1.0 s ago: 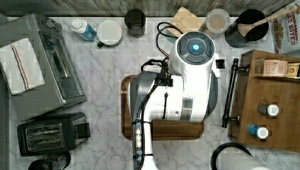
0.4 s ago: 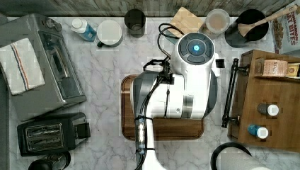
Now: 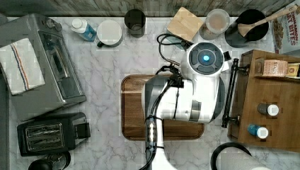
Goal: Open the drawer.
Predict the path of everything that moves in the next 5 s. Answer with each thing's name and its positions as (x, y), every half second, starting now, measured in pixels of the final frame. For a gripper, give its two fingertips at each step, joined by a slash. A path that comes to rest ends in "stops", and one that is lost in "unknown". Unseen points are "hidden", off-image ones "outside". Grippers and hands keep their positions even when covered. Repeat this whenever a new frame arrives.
gripper: (200, 81)/(179, 71) (227, 84)/(205, 77) (257, 94)/(235, 84) (258, 97)/(236, 90) (256, 90)/(232, 86) (250, 86)/(227, 81) (238, 87)/(218, 80) (237, 93)/(217, 87) (236, 95)/(217, 89) (233, 95)/(214, 89) (231, 94)/(213, 88)

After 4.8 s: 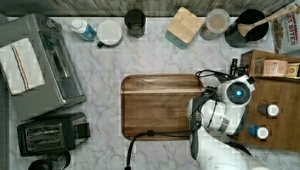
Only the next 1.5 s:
wooden drawer with black handle: (266, 98) (260, 97) (248, 95) (231, 92)
gripper: (231, 95)/(213, 90) (227, 93)/(209, 87) (214, 91)/(196, 85) (195, 87)/(177, 82)

